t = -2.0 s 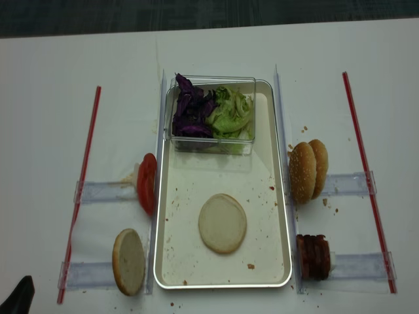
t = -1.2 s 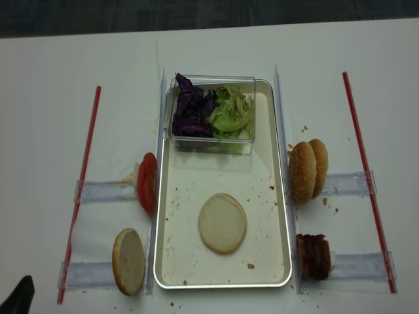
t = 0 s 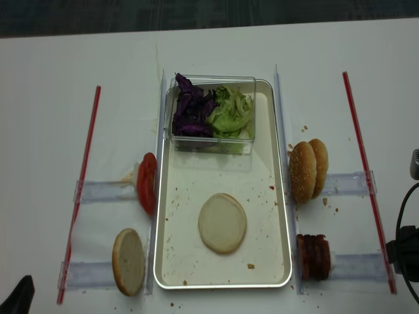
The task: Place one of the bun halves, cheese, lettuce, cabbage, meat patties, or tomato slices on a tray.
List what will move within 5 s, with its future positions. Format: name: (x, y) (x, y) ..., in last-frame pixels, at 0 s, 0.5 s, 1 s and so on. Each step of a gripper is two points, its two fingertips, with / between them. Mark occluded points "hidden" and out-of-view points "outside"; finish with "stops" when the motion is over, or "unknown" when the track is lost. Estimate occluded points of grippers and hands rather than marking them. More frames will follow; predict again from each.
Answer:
green lettuce leaf: (231, 116) (231, 116) (231, 116) (231, 116) (231, 116) (231, 116) (231, 116) (231, 117) (232, 118) (232, 117) (230, 102)
right gripper: (399, 273)/(418, 273) (378, 205)/(418, 202) (358, 114)/(397, 108) (349, 98)/(385, 94) (318, 98)/(353, 91) (271, 110)/(305, 98) (224, 121)/(258, 104) (217, 125)/(241, 111) (223, 126)/(235, 118) (227, 123)/(231, 120) (226, 103)/(231, 100)

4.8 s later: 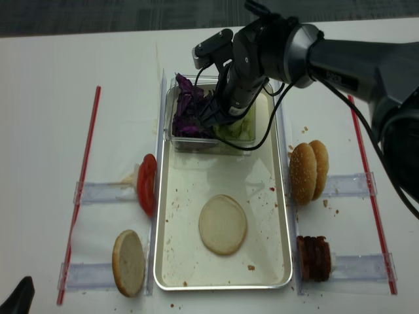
green lettuce leaf: (232, 114) (229, 89) (234, 89) (250, 113) (258, 125) (258, 127) (244, 138) (224, 164) (232, 189) (236, 199) (232, 211)
right gripper: (227, 119)/(231, 116) (226, 85)/(230, 82) (234, 83)/(239, 79) (249, 109)/(254, 106) (256, 123)/(261, 119) (255, 125)/(260, 122) (241, 138)/(245, 134) (220, 164)/(224, 160) (226, 188)/(230, 185) (230, 198)/(234, 194) (226, 210)/(231, 206)

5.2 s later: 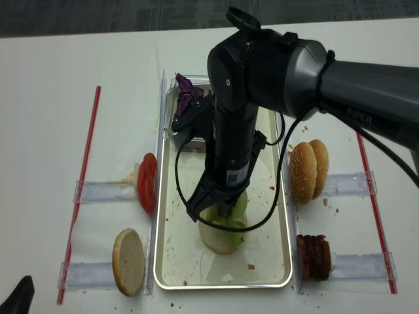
right gripper: (223, 215)/(228, 212) (222, 215)/(226, 212) (220, 216)/(224, 213) (211, 230)/(232, 204) (203, 239)/(241, 193) (205, 217)/(246, 171) (209, 188)/(254, 144) (214, 176)/(257, 135) (258, 119)/(303, 88) (349, 70)/(396, 65) (370, 66)/(417, 66)

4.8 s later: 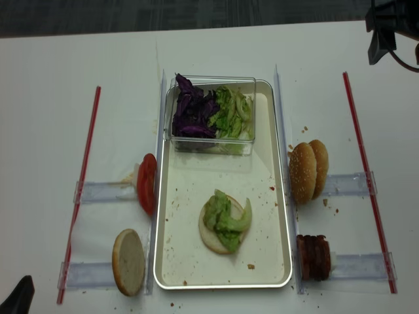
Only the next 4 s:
right gripper: (371, 64)/(418, 63) (367, 70)/(415, 72) (376, 144)/(418, 144) outside outside outside outside outside outside

